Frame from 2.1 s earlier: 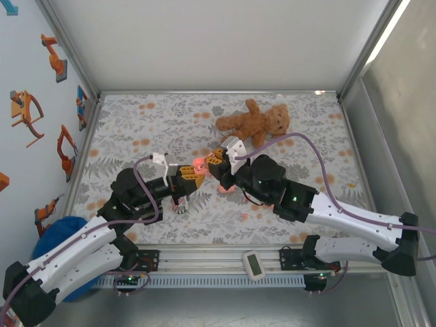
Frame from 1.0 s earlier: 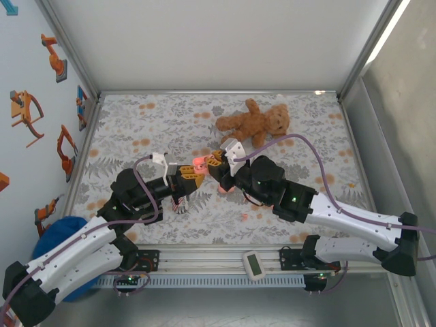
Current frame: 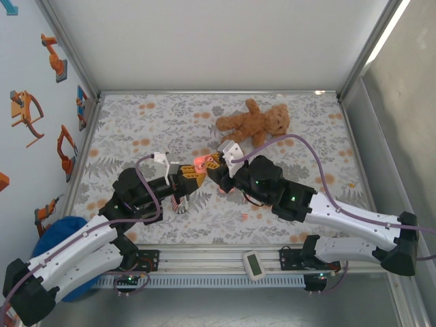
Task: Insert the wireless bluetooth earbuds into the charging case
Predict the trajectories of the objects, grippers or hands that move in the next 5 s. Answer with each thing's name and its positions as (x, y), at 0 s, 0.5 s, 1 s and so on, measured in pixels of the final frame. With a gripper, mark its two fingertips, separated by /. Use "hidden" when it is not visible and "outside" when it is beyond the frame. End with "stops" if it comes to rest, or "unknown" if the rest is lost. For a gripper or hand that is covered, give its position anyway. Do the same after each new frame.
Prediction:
robot's right gripper: (206, 163)/(211, 158) (204, 164)/(211, 156) (204, 158)/(215, 147) (215, 158)/(238, 139) (225, 163)/(242, 150) (212, 168)/(224, 156) (205, 170)/(214, 159) (204, 169)/(210, 158) (204, 168)/(210, 158) (207, 168)/(212, 157) (209, 170)/(215, 157)

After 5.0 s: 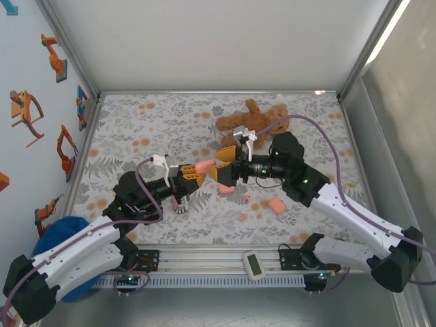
pink charging case: (205, 166) (202, 169) (201, 174) (202, 176) (203, 178) (204, 178) (206, 175) (217, 164) (237, 160) (246, 169) (246, 174)
robot's left gripper: (202, 171)/(204, 175) (199, 173)/(201, 177) (198, 178)/(200, 183) (199, 180)/(200, 185) (200, 182)/(201, 186) (202, 183)/(203, 187) (201, 177)/(203, 187) (192, 173)/(198, 188) (175, 171)/(191, 191) (175, 176)/(191, 193) (176, 177)/(192, 193)
robot's right gripper: (209, 170)/(215, 157) (221, 172)/(230, 155) (220, 183)/(225, 163) (212, 183)/(215, 167) (206, 185)/(207, 174) (207, 181)/(208, 175) (209, 178)/(210, 173) (217, 165)/(219, 162) (238, 158)/(241, 157) (248, 170)/(251, 170) (245, 172)/(248, 172)

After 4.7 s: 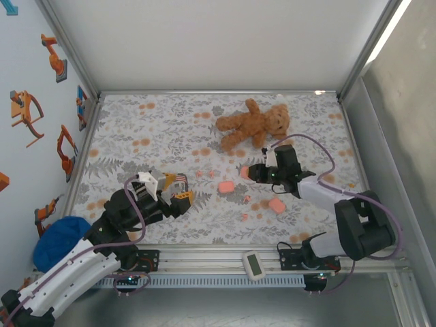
pink charging case: (247, 173) (244, 174) (241, 175) (238, 176) (238, 176) (238, 176) (238, 176) hidden (238, 176) (238, 176) hidden
robot's left gripper: (176, 176)/(191, 193) (176, 177)/(192, 193) (175, 178)/(191, 193) (173, 179)/(189, 194) (171, 179)/(188, 193) (170, 179)/(188, 192) (168, 180)/(185, 194) stops
robot's right gripper: (248, 172)/(251, 172) (243, 173)/(246, 173) (240, 172)/(244, 173) (243, 171)/(250, 173) (242, 171)/(259, 165) (237, 192)/(250, 171) (232, 191)/(237, 169) (228, 197)/(227, 178) (226, 196)/(225, 180) (226, 195)/(226, 185) (227, 192)/(227, 183)

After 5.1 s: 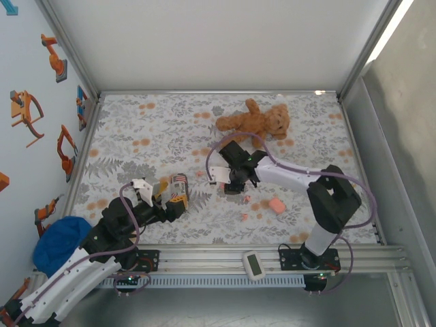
pink charging case: (228, 185) hidden hidden hidden hidden hidden hidden hidden (219, 181) (211, 176) (206, 176)
robot's left gripper: (167, 183)/(185, 196) (175, 183)/(191, 195) (190, 183)/(201, 194) (204, 185)/(212, 193) (216, 186)/(222, 193) (221, 189)/(225, 193) (222, 190)/(224, 192) (220, 188)/(222, 190) (215, 183)/(217, 186) (206, 178)/(208, 183) (202, 178)/(204, 183)
robot's right gripper: (226, 189)/(227, 179) (225, 181)/(227, 170) (223, 191)/(226, 180) (222, 194)/(225, 183) (222, 193)/(225, 182) (222, 193)/(225, 182) (223, 193)/(226, 182) (224, 196)/(233, 173) (231, 197)/(248, 171) (229, 183)/(244, 163) (214, 181)/(222, 161)

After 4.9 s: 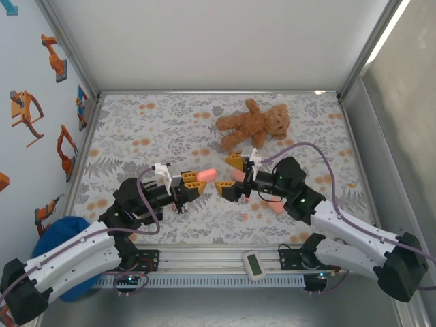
robot's right gripper: (216, 182)/(225, 162) (212, 177)/(221, 159) (210, 171)/(220, 154) (208, 163)/(219, 145) (218, 159)/(231, 142) (231, 166)/(247, 155) (247, 178)/(260, 176) (250, 194)/(258, 194) (245, 194)/(252, 194) (243, 196)/(251, 195) (243, 197)/(249, 197)

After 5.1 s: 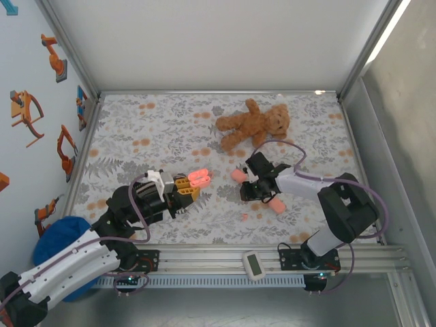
pink charging case: (199, 178) (197, 178) (197, 179) (201, 180) (207, 179) (210, 180) stops
robot's left gripper: (196, 184)/(198, 189) (194, 184)/(196, 189) (194, 185)/(196, 189) (198, 186)/(200, 190) (204, 184)/(206, 188) (208, 185)/(210, 189) stops
robot's right gripper: (243, 197)/(248, 196) (243, 197)/(246, 197) (244, 195)/(247, 194) (241, 185)/(244, 184) (234, 176)/(237, 174) (225, 172)/(228, 170) (211, 172)/(214, 170) (207, 174)/(209, 172) (206, 178)/(211, 173) (210, 170)/(222, 161) (225, 177)/(246, 164)

